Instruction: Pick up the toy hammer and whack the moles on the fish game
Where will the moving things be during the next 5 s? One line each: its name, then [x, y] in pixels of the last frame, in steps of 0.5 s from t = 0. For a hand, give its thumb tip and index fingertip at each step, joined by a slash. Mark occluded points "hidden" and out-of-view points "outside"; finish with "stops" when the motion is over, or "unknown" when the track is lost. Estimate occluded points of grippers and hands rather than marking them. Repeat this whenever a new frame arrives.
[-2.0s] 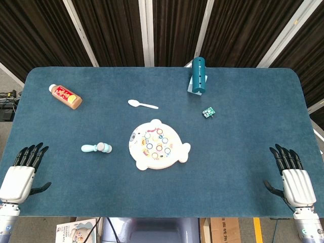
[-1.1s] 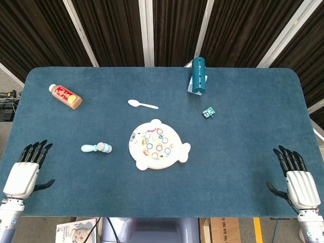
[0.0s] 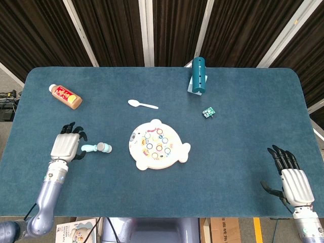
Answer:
light blue toy hammer: [98, 148] [98, 148] [98, 148] [98, 147] [98, 147] [98, 147] [98, 146] [101, 145] [108, 142] [119, 135] [136, 131]
left robot hand: [85, 151]/[87, 141] [92, 151]/[93, 142] [97, 151]/[98, 143] [98, 151]/[99, 143] [99, 151]/[100, 143] [98, 151]/[100, 143] [99, 150]/[100, 143] [102, 149]/[102, 142] [108, 147]/[109, 139] [120, 139]/[120, 132] [137, 135]/[137, 127]

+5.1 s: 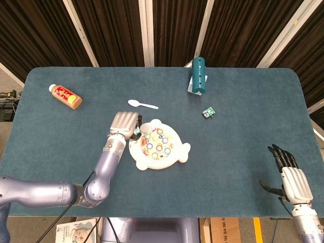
light blue toy hammer: [140, 131] [140, 134] [137, 132] [137, 134] [138, 135] [145, 135] [146, 137] [146, 138] [146, 137] [145, 135] [120, 139]
left robot hand: [140, 134]/[140, 126] [141, 137]/[141, 130] [137, 137]/[137, 128] [138, 137]/[137, 130] [139, 138]/[138, 131] [146, 138]/[145, 131] [147, 140]/[147, 133] [147, 141]/[146, 134] [147, 140]/[147, 133] [146, 138]/[145, 130] [121, 142]/[120, 134]

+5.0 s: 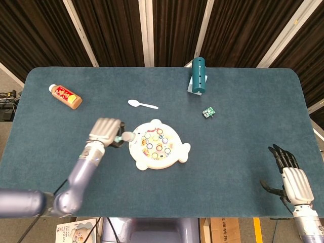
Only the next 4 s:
light blue toy hammer: [121, 138] [97, 150] [97, 155] [99, 155] [99, 155] [98, 154] stops
left robot hand: [123, 141]/[121, 133] [99, 152]/[96, 145] [97, 158]/[97, 151] [99, 159]/[100, 152] [99, 159]/[100, 152] [97, 158]/[98, 151] [95, 158]/[97, 148] [92, 157]/[97, 142] [74, 158]/[79, 128]

